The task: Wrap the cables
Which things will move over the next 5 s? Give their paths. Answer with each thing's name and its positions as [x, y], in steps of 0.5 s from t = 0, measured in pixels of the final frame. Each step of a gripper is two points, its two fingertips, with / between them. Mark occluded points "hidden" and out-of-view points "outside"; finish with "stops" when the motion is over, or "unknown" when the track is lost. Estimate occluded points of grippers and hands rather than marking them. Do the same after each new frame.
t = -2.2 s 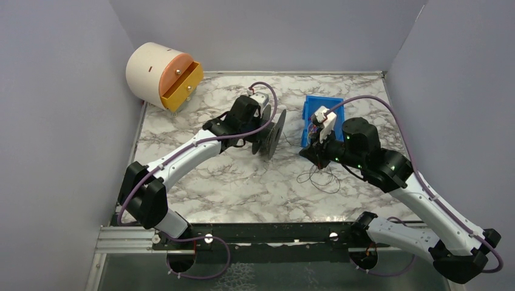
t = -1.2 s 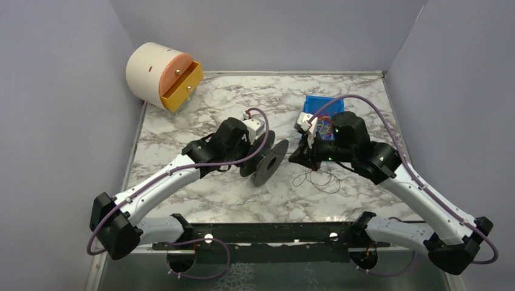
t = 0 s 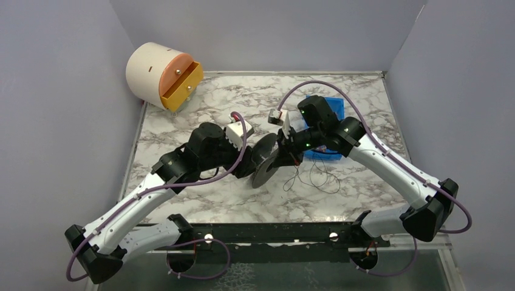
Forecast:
black spool: [262, 160] [262, 160] [263, 160] [264, 160] [266, 159] [268, 159] [271, 156] [272, 155] [273, 155] [271, 156] [268, 157]
robot's left gripper: [244, 153]/[256, 165] [246, 146]/[259, 161] [249, 147]/[261, 162] [249, 148]/[260, 159] [251, 152]/[259, 160] [250, 150]/[261, 161] [251, 151]/[261, 161] [251, 152]/[260, 161] [256, 156]/[256, 156] [253, 158]/[253, 158] [250, 160]/[250, 160]
robot's right gripper: [273, 165]/[273, 165] [266, 164]/[266, 164] [267, 156]/[267, 156] [265, 156]/[265, 156] [264, 155]/[264, 155] [266, 154]/[266, 154] [266, 154]/[266, 154] [265, 153]/[265, 153] [264, 152]/[264, 152] [267, 148]/[268, 147] [284, 139]/[287, 137]

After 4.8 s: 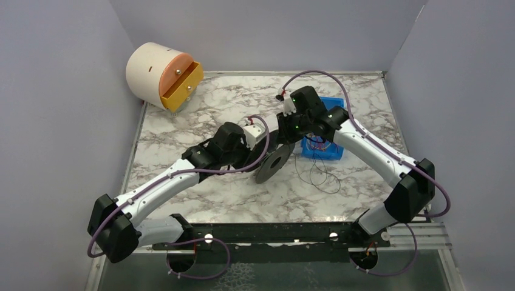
black spool: [269, 158] [267, 155] [262, 144] [255, 131] [254, 128] [252, 123] [247, 111] [248, 108] [250, 109] [250, 116] [248, 126]
thin dark cable: [317, 174] [323, 177] [325, 181] [321, 178] [317, 176] [314, 175] [306, 173] [300, 178] [292, 185] [287, 189] [286, 191]
robot's left gripper: [251, 160]/[251, 160] [247, 159]/[247, 159] [241, 149]/[241, 149] [234, 139]/[234, 139] [233, 136]/[233, 136] [230, 133]/[230, 133] [226, 121]/[226, 121] [228, 107]/[228, 107] [233, 107]/[233, 107] [233, 111]/[233, 111] [233, 122]/[233, 122]
robot's right gripper: [278, 141]/[281, 140] [293, 136]/[297, 135] [293, 138]/[302, 135] [285, 146]/[297, 140] [279, 144]/[289, 134] [285, 147]/[285, 147] [284, 161]/[284, 161] [275, 174]/[275, 174] [263, 183]/[263, 183] [251, 188]/[251, 188] [245, 176]/[245, 176]

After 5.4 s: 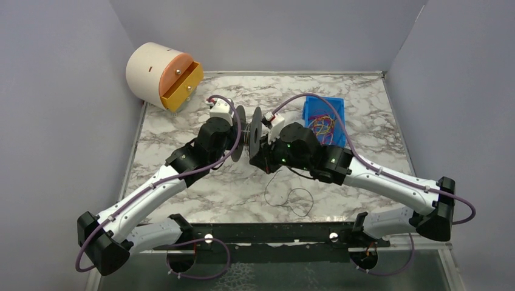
black spool: [247, 134] [246, 154] [252, 156] [253, 155] [258, 160] [259, 153] [252, 132] [246, 115] [245, 115] [244, 123] [243, 140]
thin dark cable: [285, 193] [289, 188] [295, 185] [291, 184] [297, 178] [299, 171] [292, 161] [280, 161] [265, 168] [256, 177] [264, 180]
robot's left gripper: [234, 131]/[234, 131] [236, 147]/[236, 147] [241, 152]/[241, 152] [242, 150]/[242, 150] [245, 152]/[245, 152] [244, 143]/[244, 143] [233, 126]/[233, 126] [229, 114]/[229, 114] [230, 111]/[230, 111] [229, 122]/[229, 122] [233, 134]/[233, 134]
robot's right gripper: [251, 161]/[251, 161] [263, 144]/[263, 144] [281, 132]/[281, 132] [277, 136]/[278, 135] [279, 136]/[282, 135] [278, 141]/[281, 140] [277, 154]/[277, 154] [271, 175]/[271, 175] [256, 187]/[256, 187] [246, 185]/[246, 185] [251, 163]/[251, 163]

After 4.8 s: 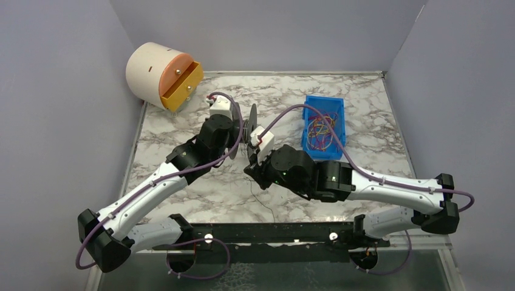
black spool: [243, 131] [242, 153] [250, 165] [254, 160] [257, 148] [253, 130] [248, 128] [243, 125] [240, 150] [238, 165] [241, 166]
thin dark cable: [254, 183] [278, 175] [285, 156] [292, 153] [288, 155] [279, 152] [263, 157] [247, 161] [251, 166] [259, 167] [266, 162]
robot's left gripper: [231, 128]/[231, 128] [237, 144]/[237, 144] [242, 158]/[242, 158] [240, 152]/[240, 152] [239, 144]/[239, 144] [230, 126]/[230, 126] [227, 115]/[227, 115] [228, 121]/[228, 121] [231, 131]/[231, 131] [235, 142]/[235, 142] [241, 143]/[241, 143]
robot's right gripper: [246, 169]/[246, 169] [259, 146]/[259, 146] [283, 124]/[283, 124] [299, 135]/[299, 135] [282, 154]/[282, 154] [271, 174]/[271, 174] [258, 189]/[258, 189] [247, 189]/[247, 189] [248, 166]/[248, 166] [262, 145]/[262, 145] [280, 140]/[280, 140]

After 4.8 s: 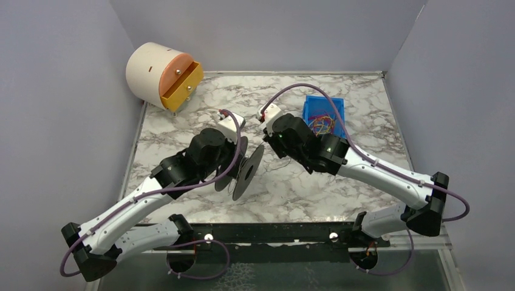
black spool: [239, 167] [245, 163] [245, 164] [245, 162] [242, 158] [239, 155] [239, 153] [241, 154] stops
thin dark cable: [262, 162] [273, 163] [280, 160] [281, 166] [279, 156] [277, 146] [278, 141] stops
robot's left gripper: [238, 145]/[238, 145] [241, 143]/[241, 143] [241, 143]/[241, 143] [237, 140]/[237, 140] [232, 136]/[232, 136] [228, 133]/[228, 133] [227, 132]/[227, 132] [230, 133]/[230, 133] [232, 134]/[232, 134] stops
robot's right gripper: [274, 139]/[274, 139] [282, 144]/[283, 144] [279, 151]/[280, 151] [278, 160]/[280, 159] [278, 168]/[280, 167] [278, 168]/[281, 167] [282, 166]/[286, 164] [282, 167]/[289, 163] [279, 168]/[290, 162] [280, 169]/[291, 162] [285, 171]/[296, 165]

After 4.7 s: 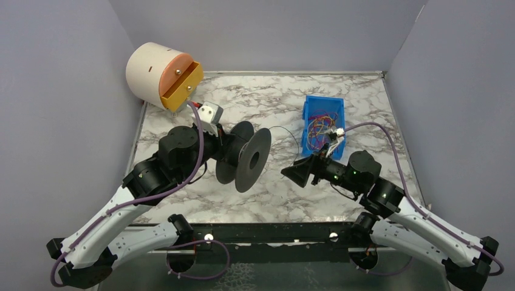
black spool: [243, 156] [244, 155] [245, 154] [247, 154] [249, 154] [251, 152] [254, 148] [257, 143] [257, 143] [258, 155] [260, 167]
thin dark cable: [280, 141] [281, 142] [282, 143] [283, 143] [284, 143] [281, 151] [276, 163] [272, 169] [267, 174] [265, 181] [269, 192]
robot's left gripper: [234, 135]/[234, 135] [234, 135]/[234, 135] [235, 134]/[235, 134] [237, 133]/[237, 133] [239, 133]/[239, 133] [239, 132]/[239, 132] [240, 128]/[240, 128] [244, 122]/[244, 122] [244, 124]/[244, 124] [246, 136]/[246, 136] [251, 147]/[251, 147]
robot's right gripper: [283, 170]/[293, 163] [285, 171]/[295, 166] [277, 174]/[284, 172] [272, 170]/[276, 169] [274, 166]/[274, 166] [285, 171]/[285, 171] [275, 189]/[275, 189] [266, 202]/[266, 202] [262, 202]/[262, 202] [258, 196]/[258, 196] [263, 182]/[263, 182]

